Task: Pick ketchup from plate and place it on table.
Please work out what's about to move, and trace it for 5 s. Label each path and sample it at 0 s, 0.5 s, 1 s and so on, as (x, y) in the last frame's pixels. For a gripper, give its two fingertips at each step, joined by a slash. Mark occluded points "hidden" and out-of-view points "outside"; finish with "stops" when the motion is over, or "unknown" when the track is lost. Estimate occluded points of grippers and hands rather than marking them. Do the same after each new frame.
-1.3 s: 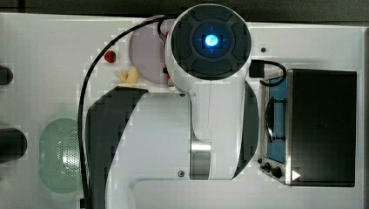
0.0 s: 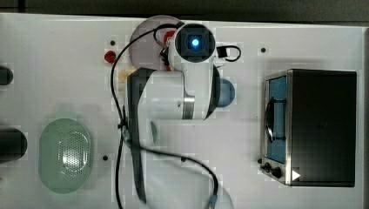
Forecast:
red ketchup bottle: (172, 47) hidden hidden (172, 47) (173, 46) (174, 46) (178, 45) (182, 43) hidden hidden hidden
gripper: (196, 77)/(172, 61) (189, 68)/(164, 62) (187, 64)/(164, 60) (189, 60)/(166, 57) (187, 58)/(169, 56) (186, 59)/(170, 57) (194, 62)/(174, 60) (200, 67)/(177, 64) (206, 116)/(188, 111) (206, 126)/(188, 119) (209, 120)/(186, 111)

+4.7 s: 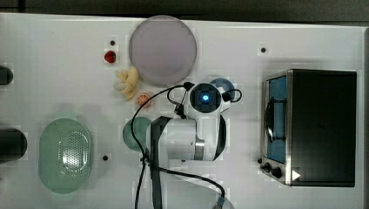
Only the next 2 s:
gripper: (208, 122)/(185, 113) (211, 120)/(188, 108) (217, 120)/(194, 97) (228, 106)/(200, 76) (221, 121)/(193, 91)

